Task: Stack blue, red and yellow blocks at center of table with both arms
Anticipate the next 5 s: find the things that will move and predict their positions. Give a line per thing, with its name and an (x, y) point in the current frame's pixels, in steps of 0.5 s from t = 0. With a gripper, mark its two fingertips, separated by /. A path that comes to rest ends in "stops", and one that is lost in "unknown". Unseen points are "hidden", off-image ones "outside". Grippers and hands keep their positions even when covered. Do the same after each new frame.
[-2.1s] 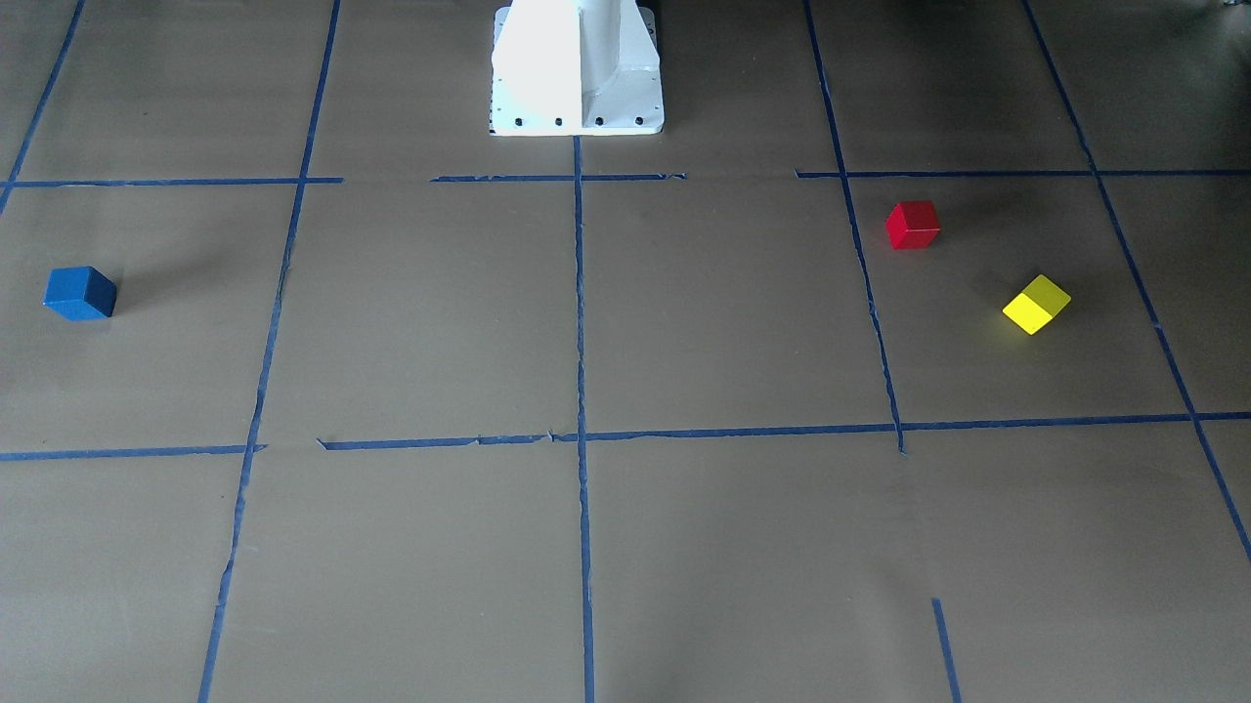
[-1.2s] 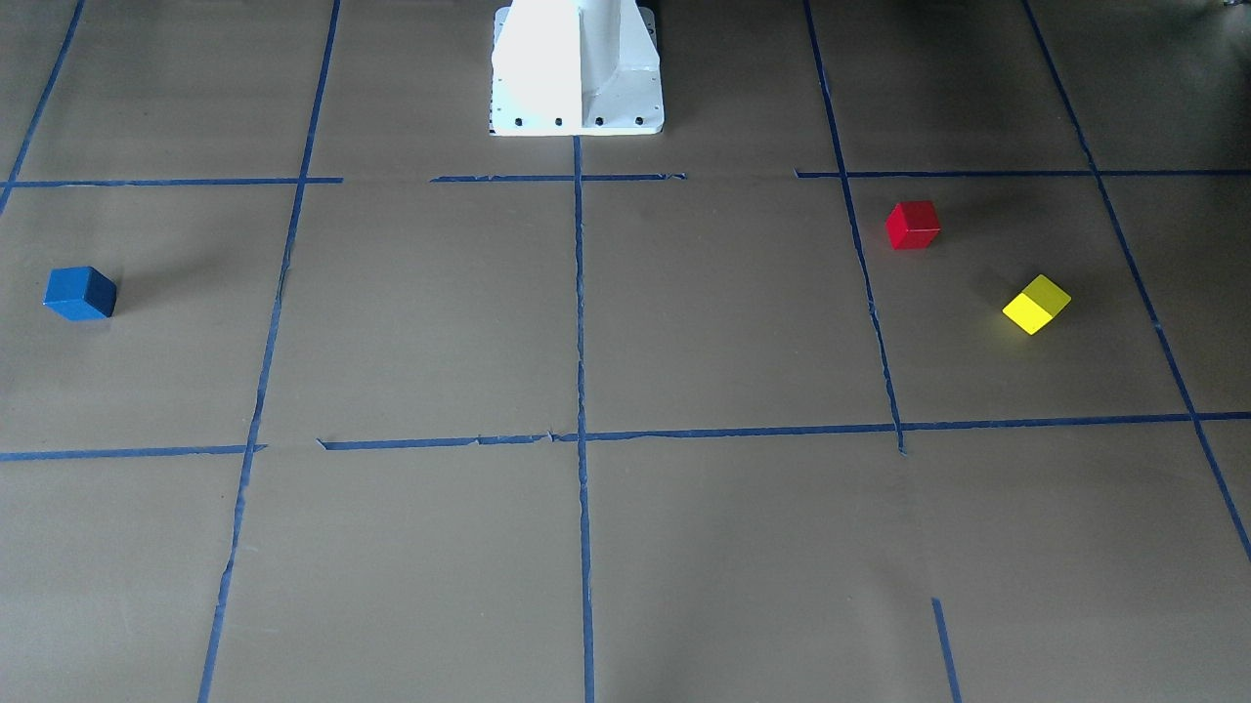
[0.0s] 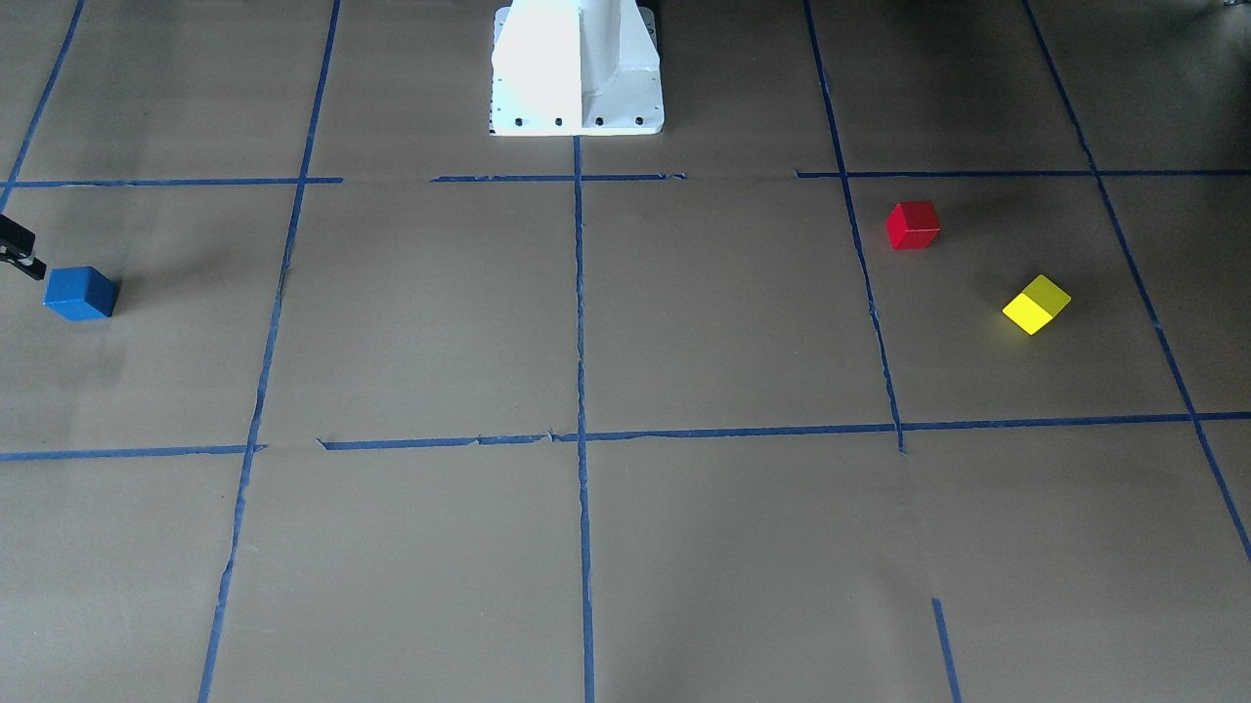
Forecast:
blue block: (80, 293) (80, 293) (80, 293) (80, 293) (222, 299) (376, 306) hidden hidden hidden hidden hidden
robot's right gripper: (30, 279)/outside (76, 286)/(3, 299) (95, 300)/(24, 312) (94, 305)/(52, 312) (174, 312)/(132, 322) (392, 317)/(349, 323) (544, 333)/(502, 331) (590, 340)/(549, 338) stops

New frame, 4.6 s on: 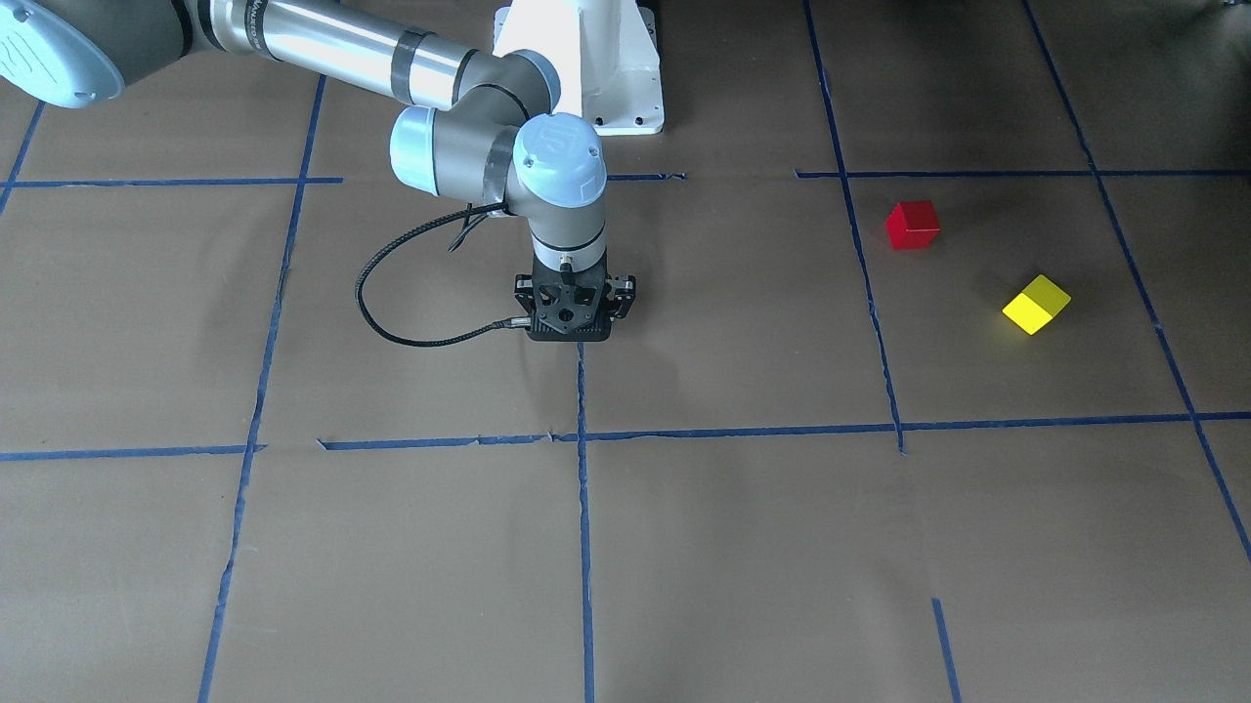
robot's left gripper: outside outside outside outside/(1185, 189) (1083, 220)/(1017, 204) (964, 226)/(901, 225) (933, 217)/(873, 219) (950, 208)/(890, 210) (940, 210)/(881, 212) (938, 216)/(879, 218) (938, 223)/(881, 226)
robot's right gripper: (599, 331)/(560, 331) (598, 334)/(555, 333) (617, 328)/(549, 329) (570, 309)/(496, 311) (464, 273)/(387, 276) (427, 266)/(350, 268) stops

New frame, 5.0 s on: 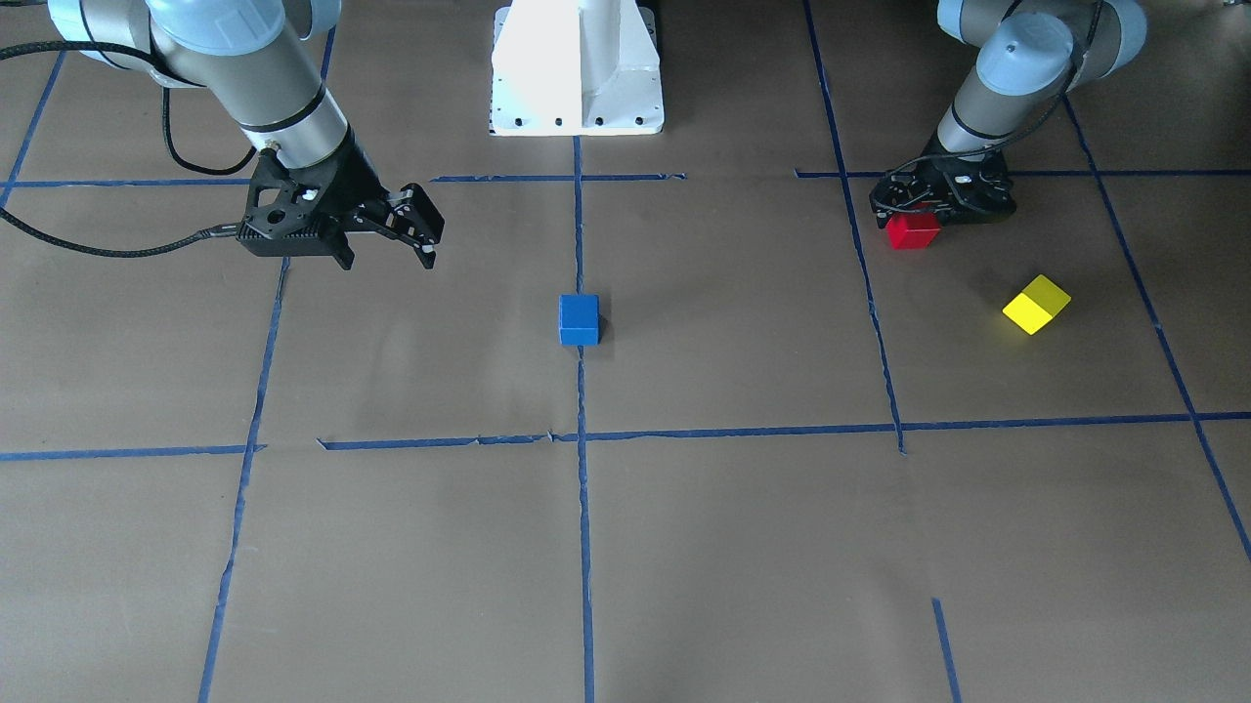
red block: (913, 225) (908, 219) (903, 213) (783, 238) (655, 265) (594, 282) (586, 291) (578, 299) stops
robot's left gripper: (938, 223)/(881, 225) (933, 227)/(883, 230) (914, 220)/(879, 220) (795, 233)/(757, 231) (652, 269)/(611, 267) (596, 292)/(554, 290) (592, 307)/(551, 305) (596, 308)/(555, 307) (597, 308)/(556, 307) (597, 308)/(556, 307) (606, 306)/(545, 303)
robot's right gripper: (428, 265)/(352, 267) (429, 264)/(353, 266) (430, 263)/(354, 265) (419, 267)/(342, 268) (369, 273)/(290, 275) (321, 277)/(242, 276) stops

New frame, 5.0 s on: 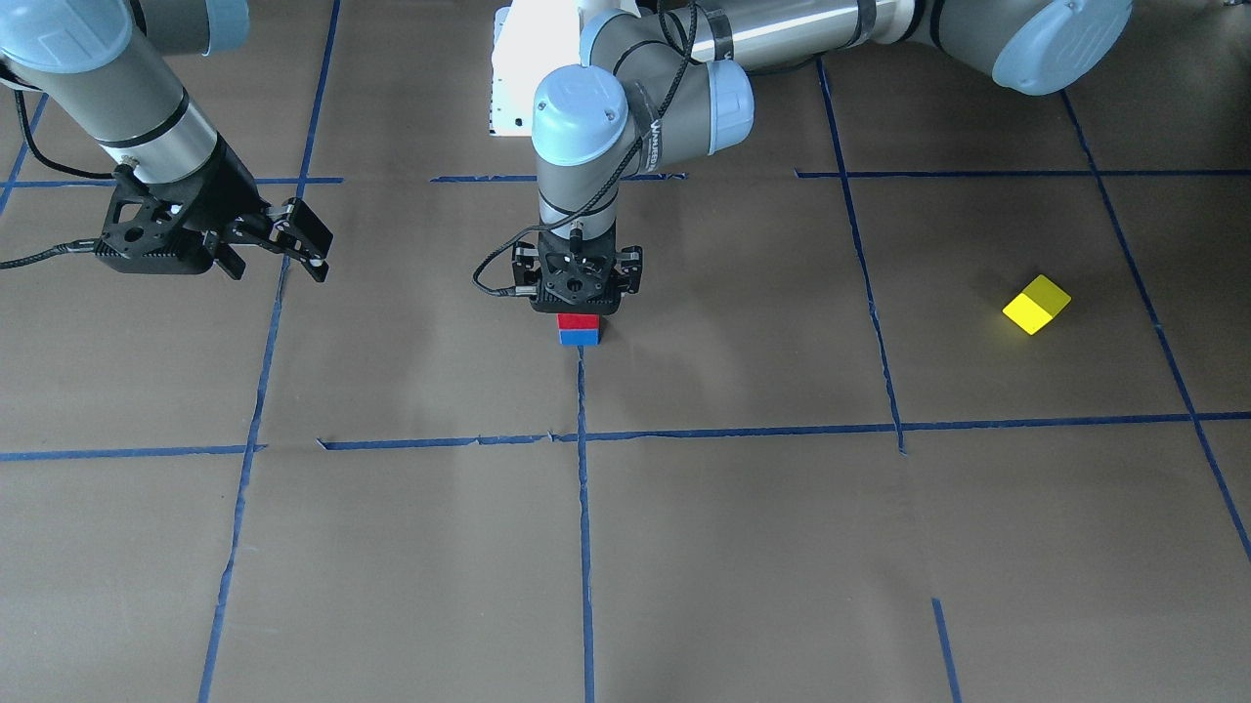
robot's left gripper: (606, 306)/(546, 304) (607, 291)/(535, 286) (703, 284)/(627, 271) (904, 319)/(830, 290) (1085, 316)/(1016, 273) (1121, 322)/(1055, 284) (1091, 313)/(1028, 281) (1065, 313)/(1006, 279) (1059, 315)/(1001, 280) (1060, 317)/(1003, 282) (1045, 318)/(1002, 290)

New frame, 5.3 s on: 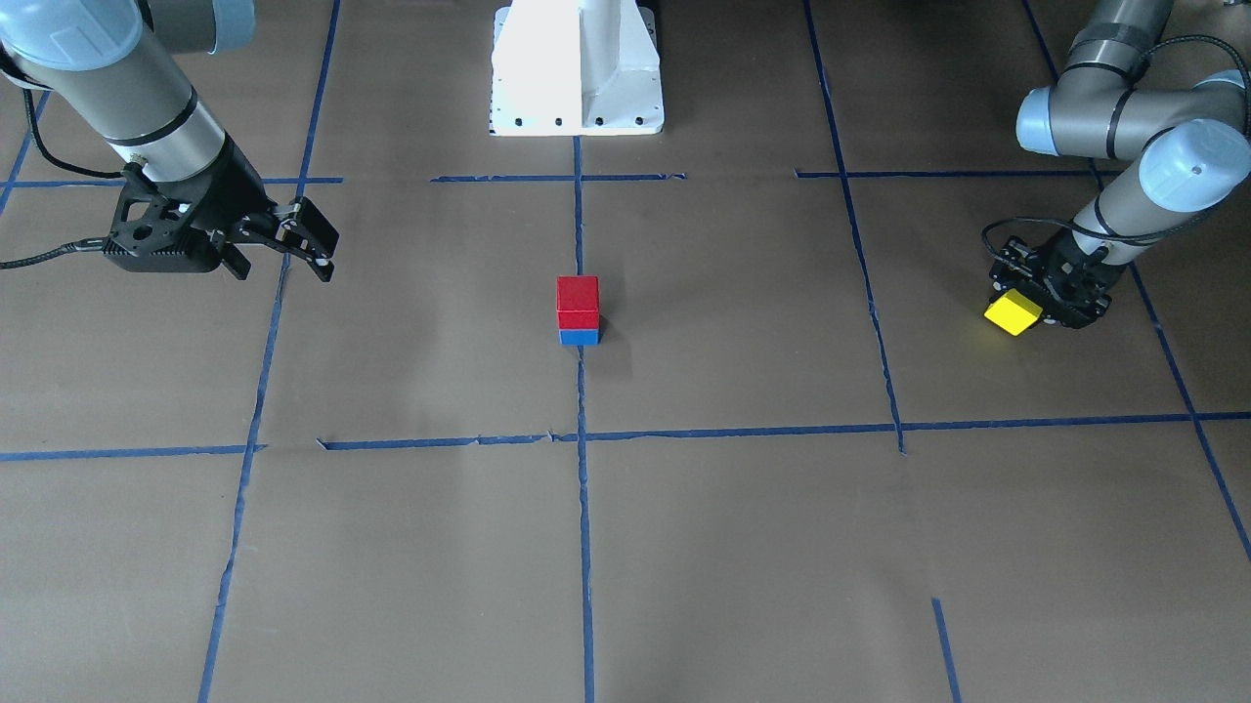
yellow block: (1018, 305) (896, 295) (771, 277) (638, 234) (604, 249) (578, 269) (576, 274) stops
robot's left gripper: (1028, 322)/(995, 300) (958, 329)/(921, 310) (770, 285)/(731, 275) (653, 242)/(610, 238) (595, 254)/(551, 253) (594, 277)/(550, 277) (596, 282)/(552, 283) (597, 286)/(554, 286) stops
robot's right gripper: (324, 277)/(245, 277) (323, 277)/(244, 276) (298, 281)/(218, 279) (264, 285)/(182, 284) stops

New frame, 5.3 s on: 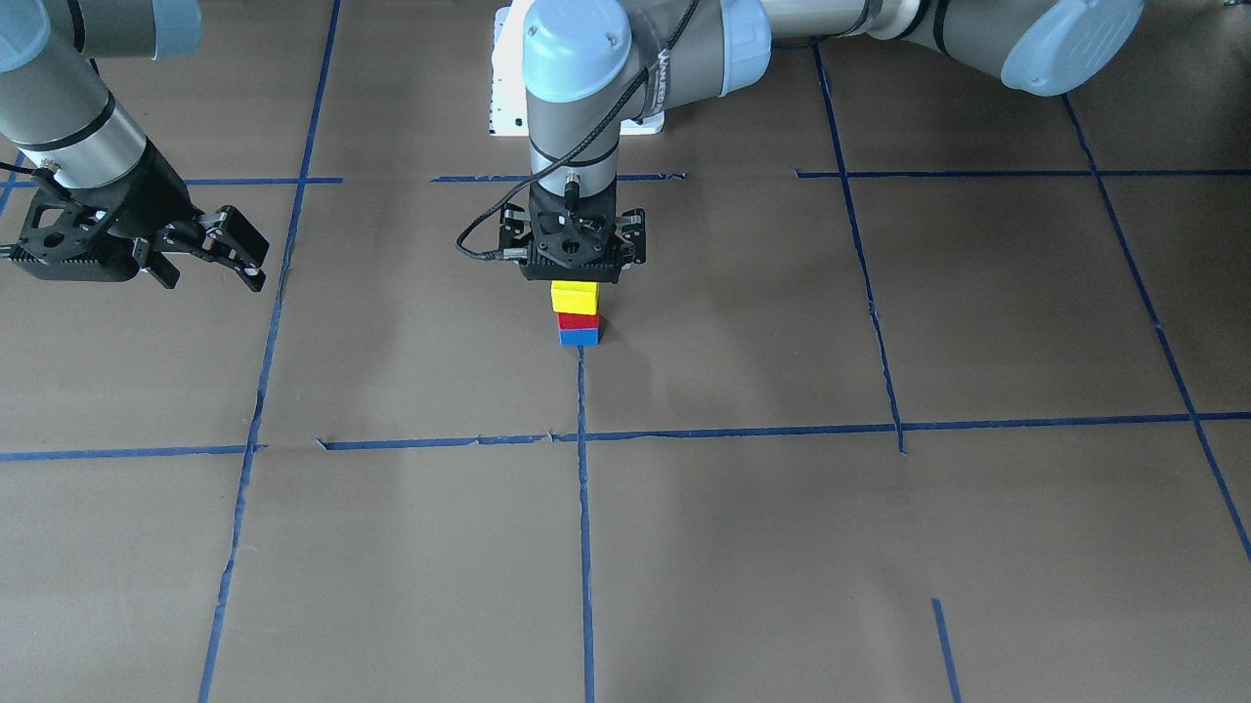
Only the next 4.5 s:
robot's left gripper: (610, 281)/(537, 278) (696, 258)/(615, 247) (899, 254)/(819, 233) (1187, 227)/(1102, 198) outside outside outside outside stops
robot's right gripper: (253, 287)/(171, 285) (201, 283)/(118, 282) (40, 268)/outside outside outside outside outside outside stops

